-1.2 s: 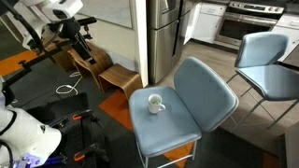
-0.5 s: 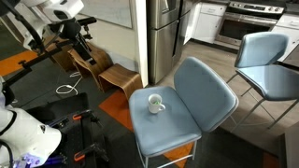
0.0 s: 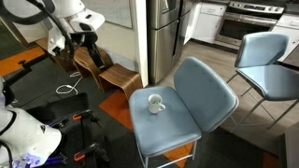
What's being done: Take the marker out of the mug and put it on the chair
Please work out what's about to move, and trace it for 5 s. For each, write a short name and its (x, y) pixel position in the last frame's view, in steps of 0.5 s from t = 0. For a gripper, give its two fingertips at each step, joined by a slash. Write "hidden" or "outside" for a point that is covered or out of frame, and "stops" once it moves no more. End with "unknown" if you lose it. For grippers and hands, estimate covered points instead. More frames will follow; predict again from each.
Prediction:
gripper: (106, 70)/(101, 58) (129, 77)/(126, 66) (138, 77)/(140, 68) (144, 85)/(150, 78) (147, 89)/(153, 84) (151, 95)/(156, 90) (152, 100)/(157, 96) (154, 104)/(158, 100) (156, 104)/(158, 102) (157, 103)/(158, 102) (158, 101)/(159, 99)

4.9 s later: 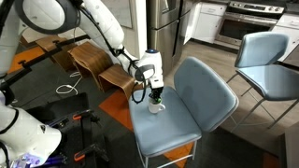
green and white marker: (156, 103) (157, 102) (157, 102) (157, 111) (159, 118) (162, 125) hidden hidden hidden hidden (167, 129)
gripper: (157, 101)/(159, 99) (159, 98)/(160, 96) (159, 101)/(161, 99) (159, 113)/(161, 112) (158, 122)/(161, 120) (163, 130)/(166, 129) (167, 133)/(170, 132) (167, 135)/(170, 134) (163, 136)/(169, 133) (162, 136)/(173, 128) (164, 125)/(174, 115)

